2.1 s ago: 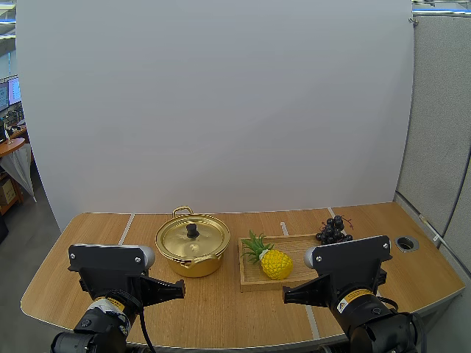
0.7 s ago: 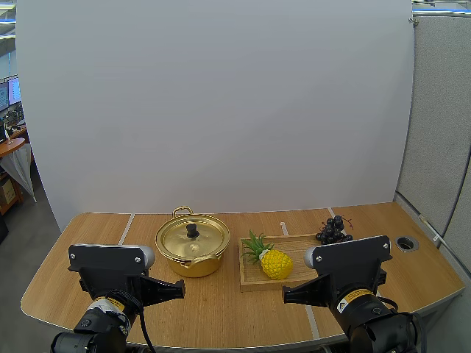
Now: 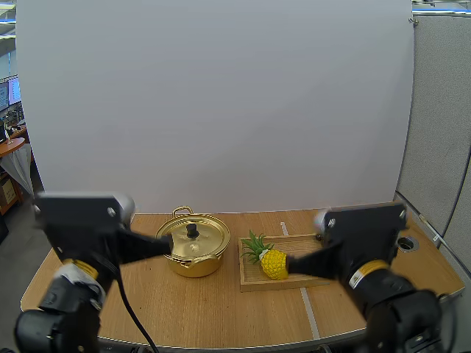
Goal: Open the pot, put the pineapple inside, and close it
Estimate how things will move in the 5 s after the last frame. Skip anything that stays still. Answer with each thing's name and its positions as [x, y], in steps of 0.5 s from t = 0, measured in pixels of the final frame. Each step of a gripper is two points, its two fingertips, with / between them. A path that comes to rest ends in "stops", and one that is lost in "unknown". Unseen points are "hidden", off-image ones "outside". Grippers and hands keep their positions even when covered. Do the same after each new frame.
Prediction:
gold pot lid with black knob: [193, 236] [193, 236] [193, 236] [193, 236] [193, 236] [193, 236] [193, 236] [193, 236] [193, 236] [192, 230] [186, 126]
robot's left gripper: [122, 195]/[122, 195] [113, 169]/[113, 169] [132, 173]/[132, 173] [145, 185]/[147, 185] [132, 193]/[166, 194] [149, 206]/[178, 222] [178, 210]/[201, 224] [184, 216]/[206, 228] [188, 224]/[205, 233] [192, 227]/[200, 231] [184, 121]/[194, 126]
robot's right gripper: [331, 226]/[331, 226] [344, 195]/[344, 195] [325, 202]/[325, 202] [314, 227]/[314, 227] [306, 228]/[321, 228] [294, 230]/[333, 229] stops

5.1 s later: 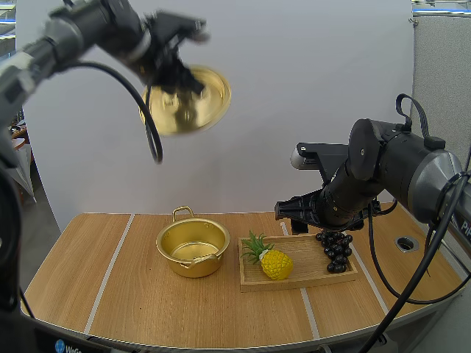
yellow toy pineapple: [270, 260] [270, 260] [270, 260] [270, 260] [270, 260] [270, 260] [248, 249] [220, 236] [192, 223] [189, 228] [191, 237]
robot's left gripper: [182, 102]/[192, 107] outside outside stops
robot's right gripper: [294, 230]/[333, 229] [291, 222]/[329, 217] [273, 250]/[301, 235] [262, 246]/[288, 231] [262, 264]/[287, 251] [262, 275]/[287, 263] [255, 272]/[276, 261] [225, 224]/[248, 212] [180, 234]/[203, 223] [188, 252]/[209, 239] [195, 261]/[215, 248]

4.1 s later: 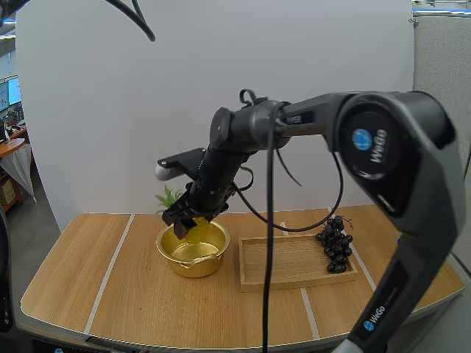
yellow toy pineapple: [186, 220] [189, 229] [192, 239] [195, 249] stops
robot's left gripper: outside outside outside outside outside outside outside outside outside outside [149, 29]/[162, 35]
robot's right gripper: [180, 239]/[203, 227] [189, 254]/[211, 241] [195, 262]/[215, 249] [193, 263]/[216, 249] [191, 233]/[216, 217] [199, 199]/[228, 181] [234, 201]/[244, 193] [251, 199]/[251, 199] [268, 189]/[268, 189] stops

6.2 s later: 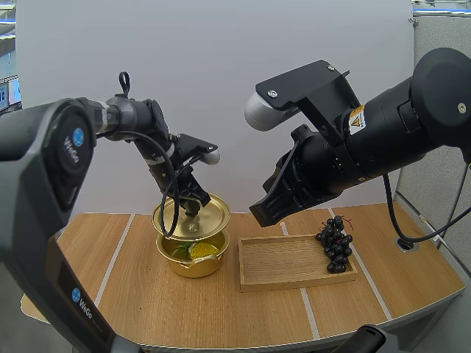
gold pot lid with black knob: [191, 216] [192, 226] [193, 235] stops
robot's left gripper: [191, 205]/[198, 209] [192, 221]/[200, 225] [192, 227]/[200, 231] [193, 227]/[200, 232] [184, 203]/[204, 217] [168, 105]/[193, 127] [133, 24]/[170, 55] [134, 42]/[135, 43] [136, 34]/[136, 34] [115, 69]/[115, 69] [103, 98]/[103, 98]
robot's right gripper: [269, 190]/[269, 190] [269, 190]/[269, 190] [272, 189]/[272, 189] [272, 189]/[272, 189] [273, 189]/[273, 189] [273, 189]/[273, 189] [272, 189]/[272, 189] [268, 190]/[268, 190] [262, 191]/[262, 191] [283, 164]/[283, 164] [362, 117]/[362, 117]

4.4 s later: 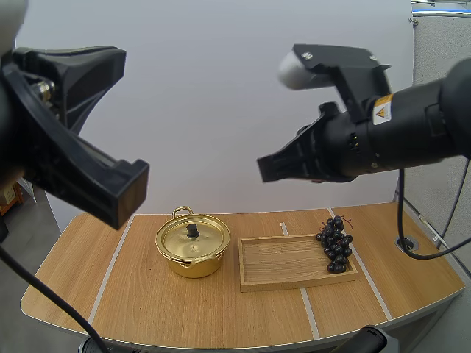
robot's left gripper: [121, 69]/[121, 69] [107, 99]/[108, 99] [99, 97]/[99, 97] [82, 95]/[82, 95] [119, 179]/[119, 179] [137, 238]/[138, 238] [146, 261]/[146, 261] stops
robot's right gripper: [273, 175]/[273, 175] [344, 128]/[344, 128] [406, 75]/[406, 75] [377, 102]/[377, 102] [341, 187]/[341, 187] [327, 250]/[327, 250] [326, 270]/[326, 270] stops

